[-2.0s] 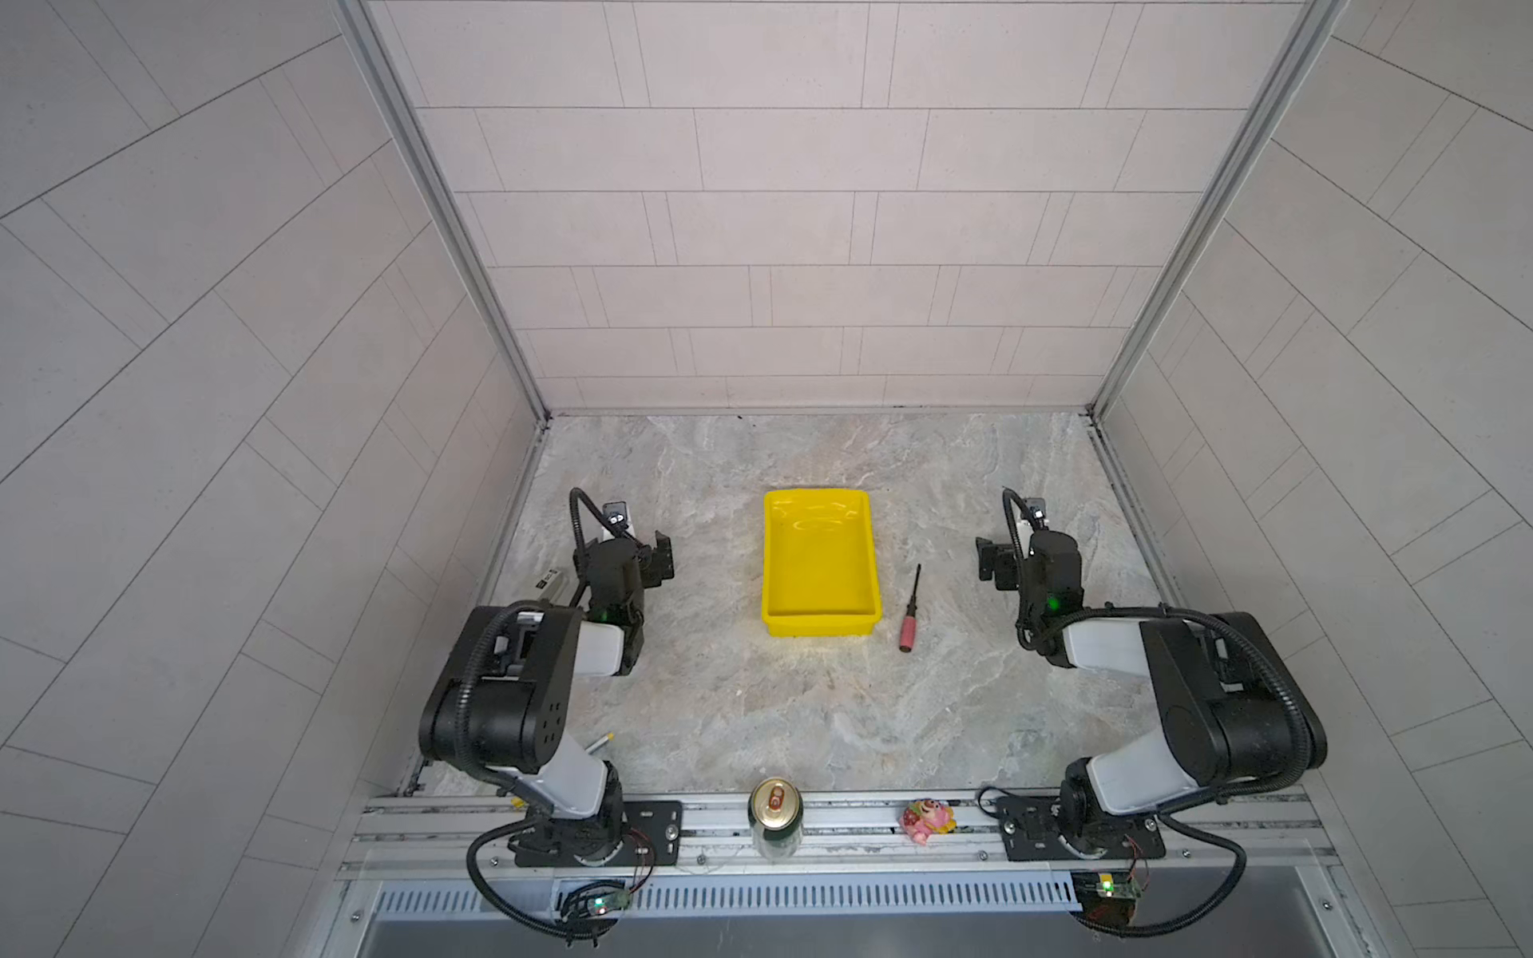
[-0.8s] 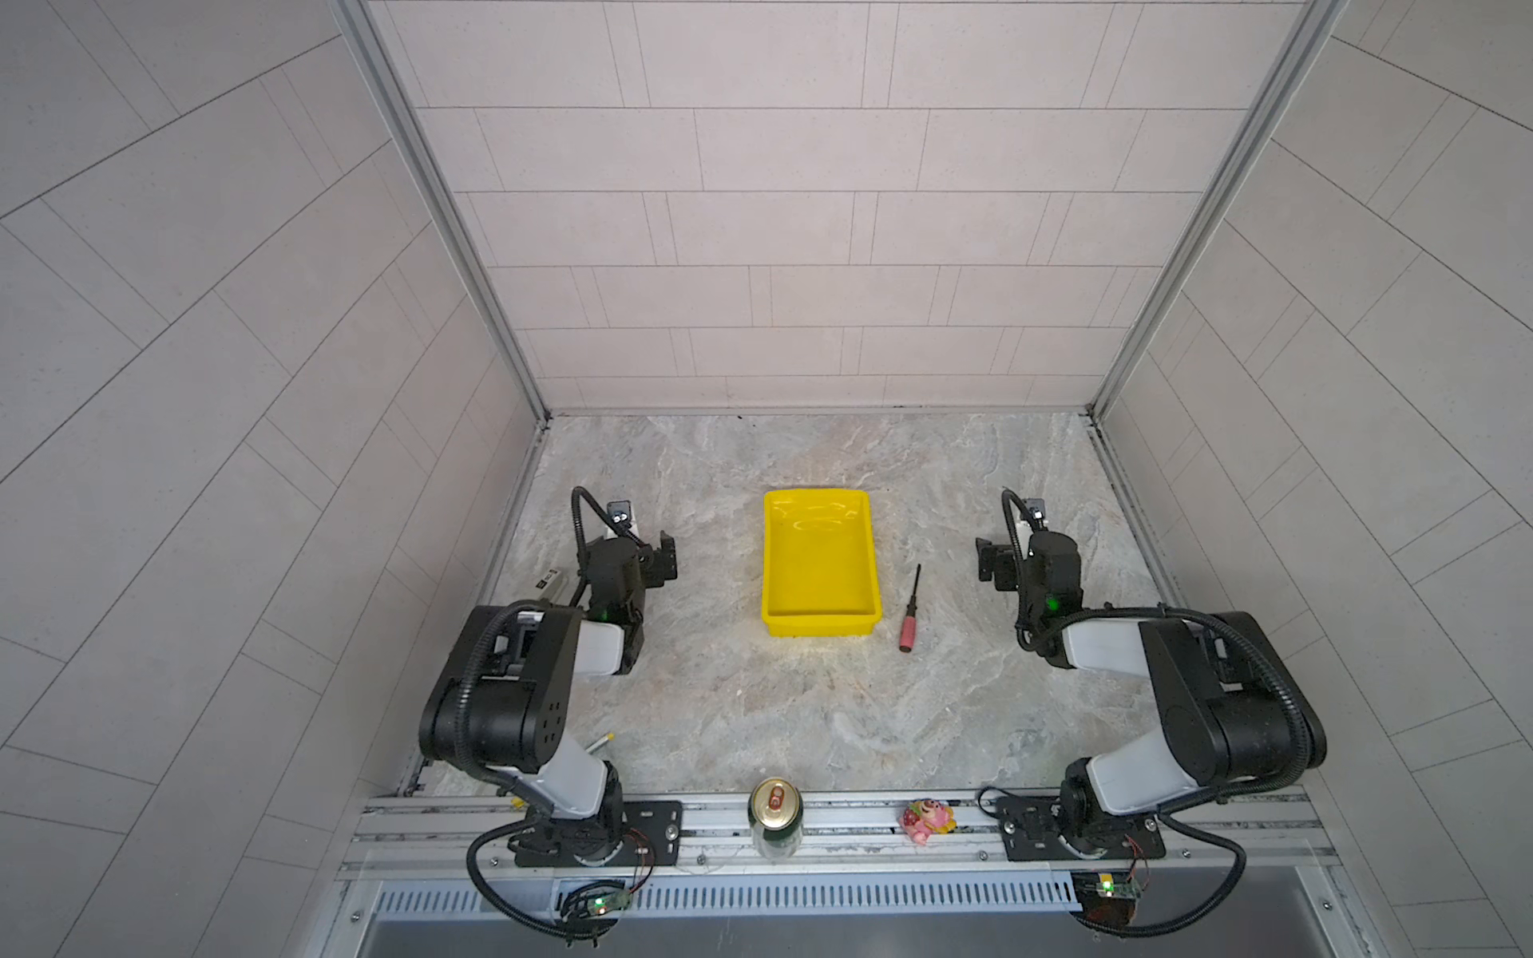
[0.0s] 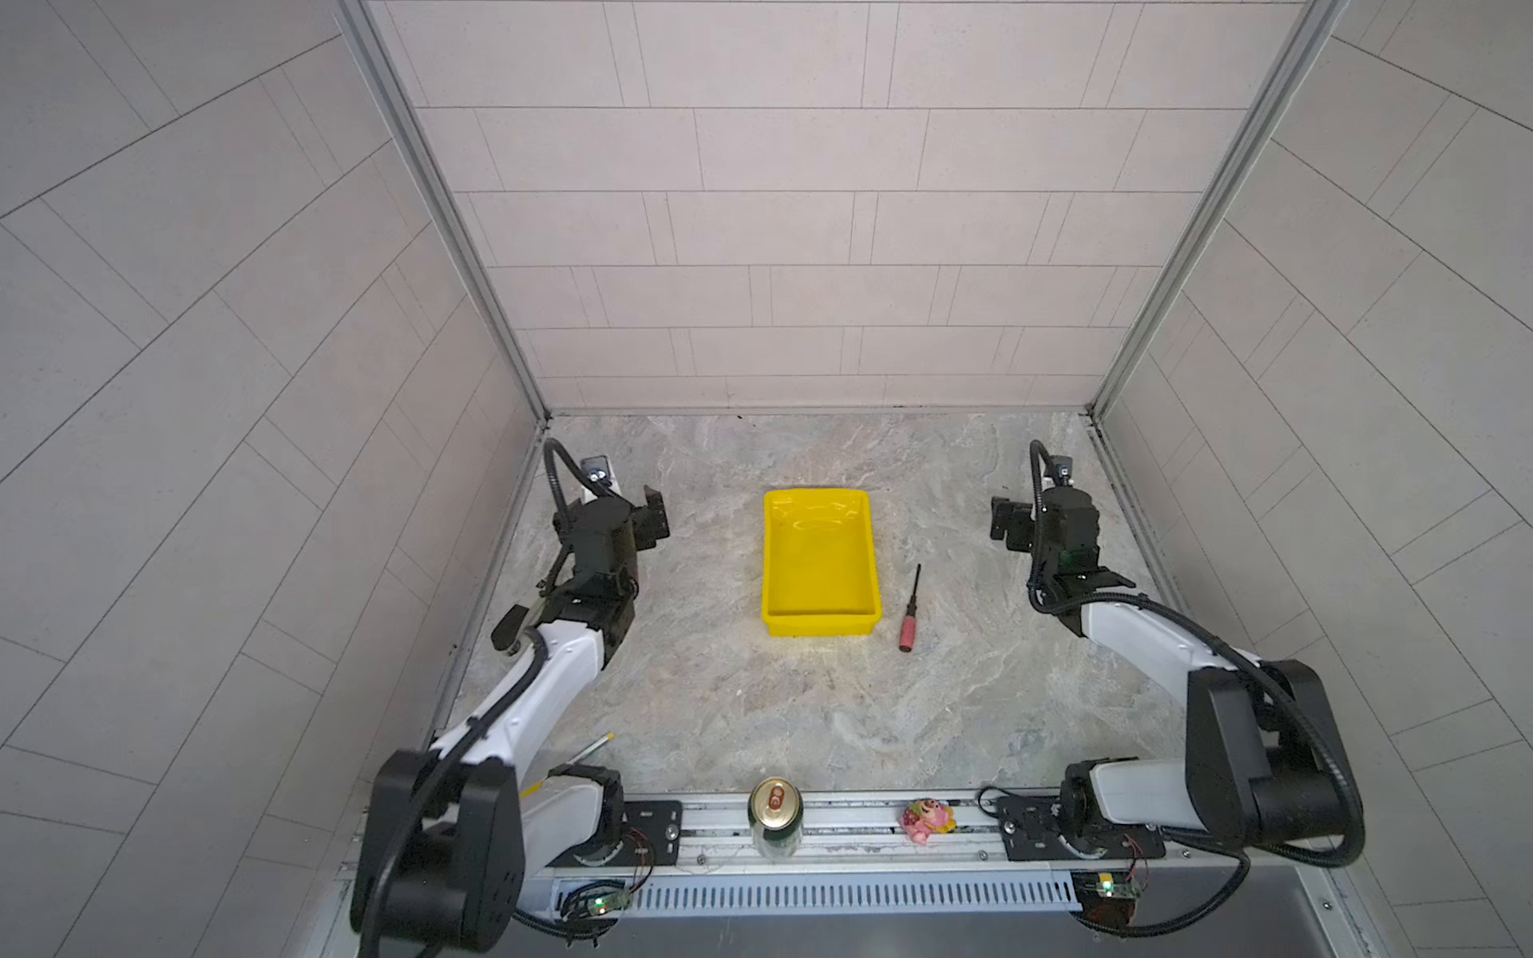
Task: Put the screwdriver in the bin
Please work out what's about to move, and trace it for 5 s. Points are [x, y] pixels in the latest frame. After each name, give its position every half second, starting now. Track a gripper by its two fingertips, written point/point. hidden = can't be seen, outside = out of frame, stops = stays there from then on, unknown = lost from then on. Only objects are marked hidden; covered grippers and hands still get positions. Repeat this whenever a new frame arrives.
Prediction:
left gripper: [570, 501]/[654, 491] [577, 529]/[661, 529] [600, 550]/[675, 553] [623, 560]/[688, 565] [625, 558]/[690, 563] [625, 556]/[690, 561] [623, 558]/[688, 563] [625, 560]/[690, 565] [628, 560]/[692, 565] [630, 560]/[697, 565] [651, 531]/[717, 535]
right gripper: [996, 498]/[1073, 503] [941, 491]/[1018, 491] [929, 550]/[996, 545] [910, 592]/[964, 588] [900, 606]/[944, 604] [898, 618]/[931, 616] [896, 623]/[924, 623] [901, 625]/[917, 625] [927, 630]/[944, 630] [963, 635]/[980, 635] [976, 625]/[993, 624]

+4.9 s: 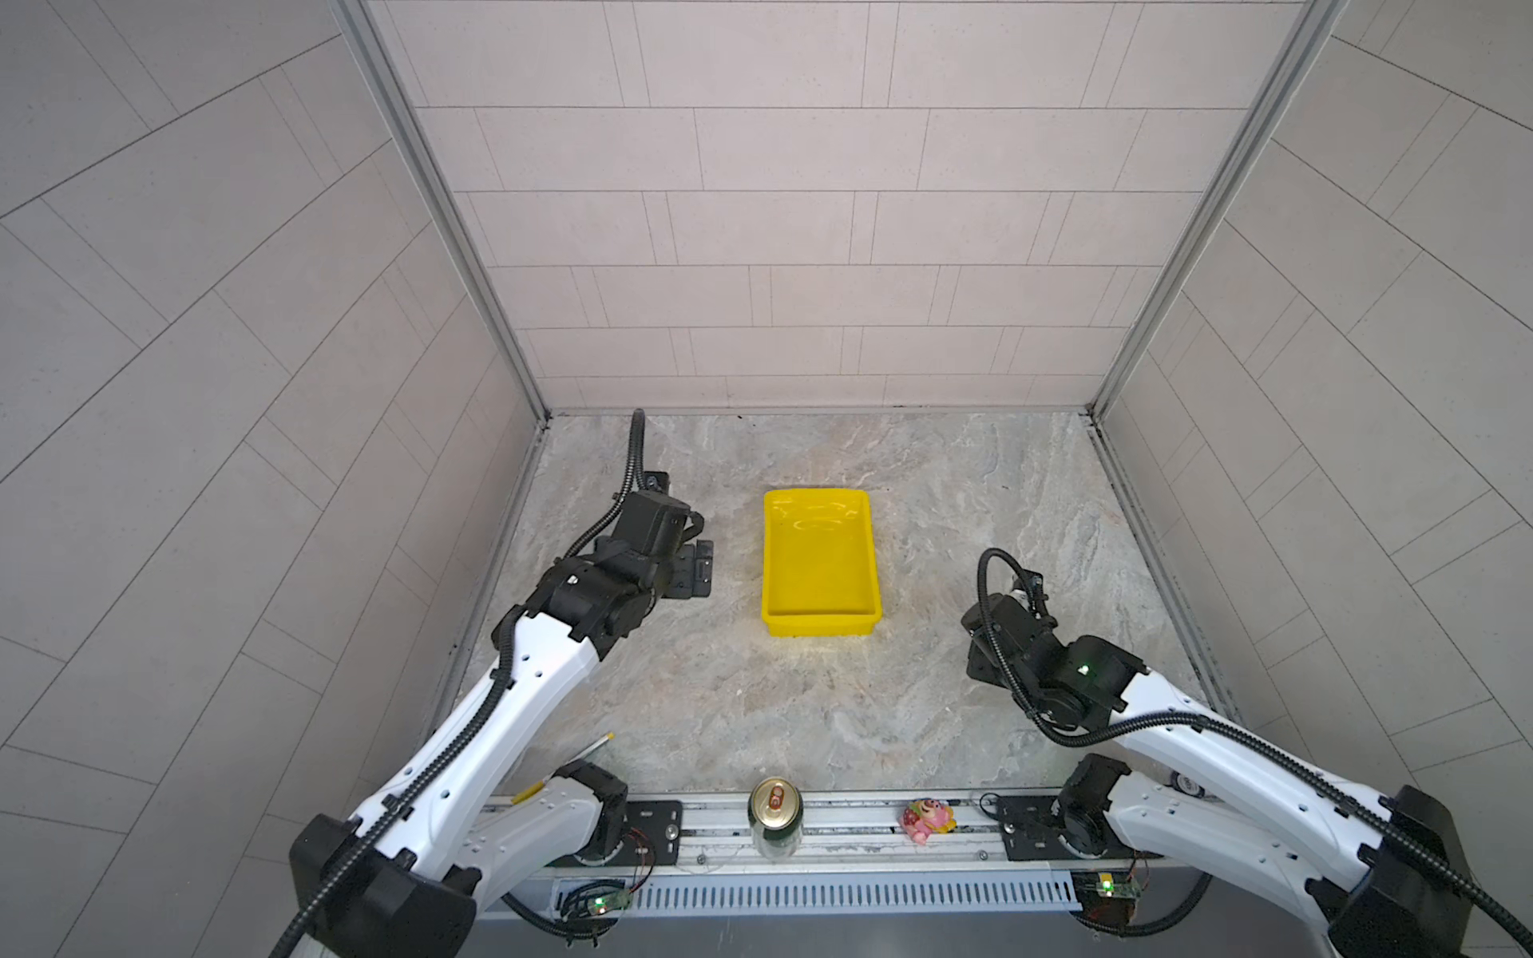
red-handled screwdriver: hidden [977, 589] [912, 560] [844, 544] [818, 559] [814, 565] stops
left gripper: [642, 539]/[709, 544] [676, 507]/[741, 510] [671, 500]/[737, 500] [660, 491]/[727, 491] [656, 491]/[723, 491] [659, 495]/[726, 495] [654, 500]/[724, 500] [643, 504]/[716, 504] [626, 512]/[703, 512] [589, 557]/[673, 550] [590, 554]/[669, 547]
right gripper: [977, 630]/[994, 630] [973, 610]/[990, 607] [910, 579]/[927, 575] [844, 563]/[860, 557] [818, 576]/[834, 569] [814, 582]/[831, 574] [810, 586]/[838, 573] [842, 534]/[890, 516] [966, 536]/[1044, 533] [1008, 539]/[1096, 541] [1009, 551]/[1098, 555]

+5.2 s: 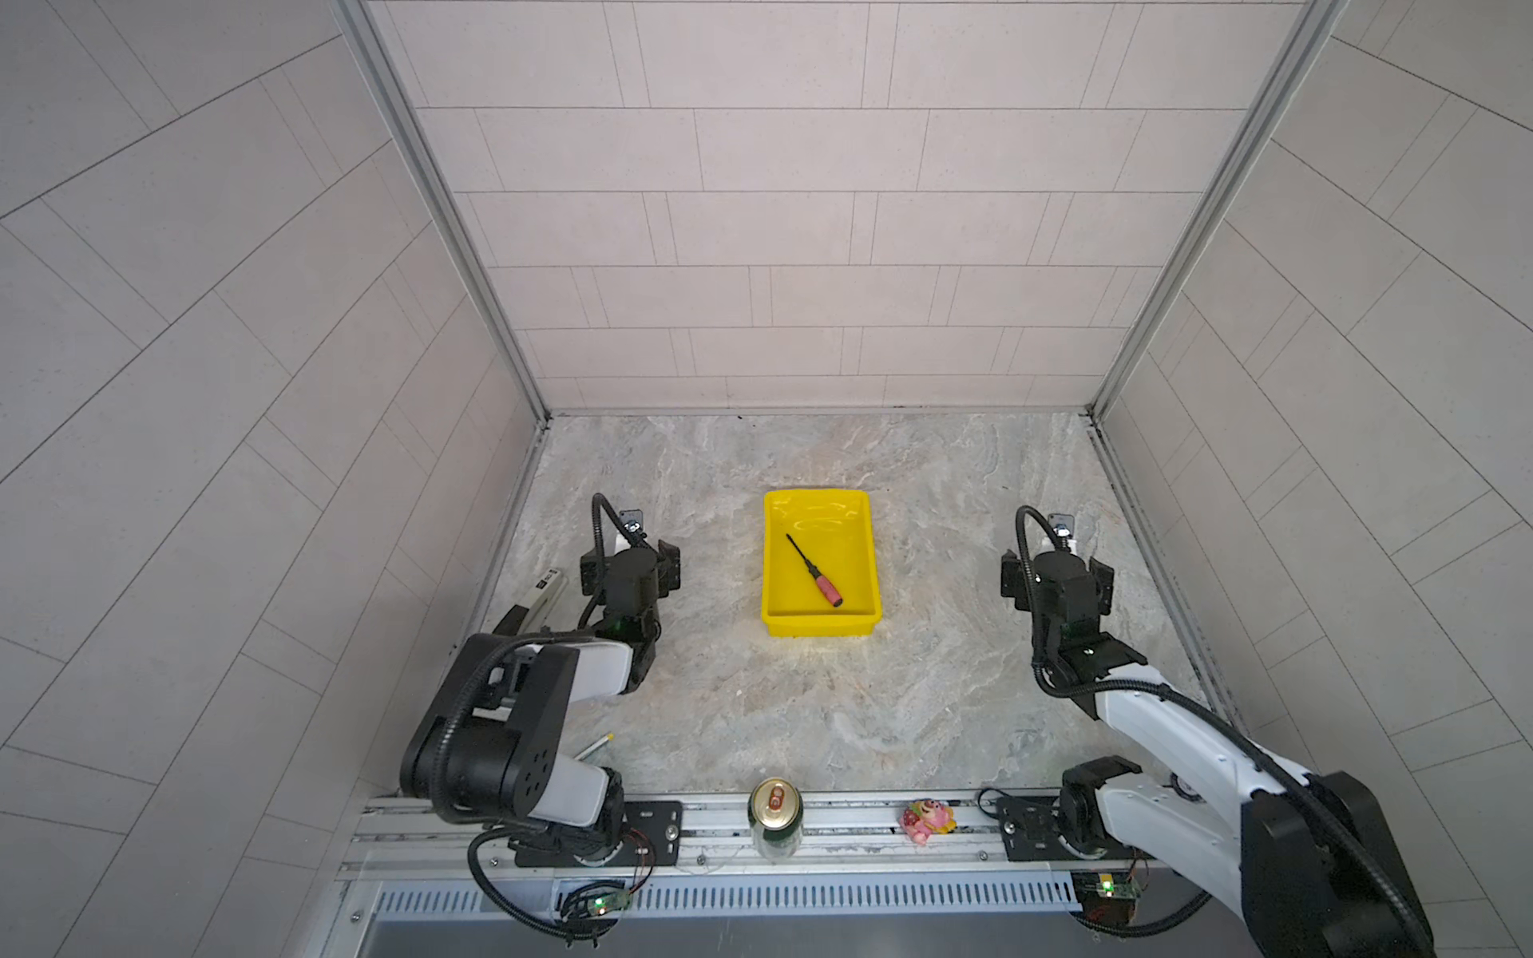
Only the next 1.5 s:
right gripper: [1008, 556]/[1097, 560] [987, 553]/[1068, 553] [984, 539]/[1061, 544] [980, 539]/[1056, 544]

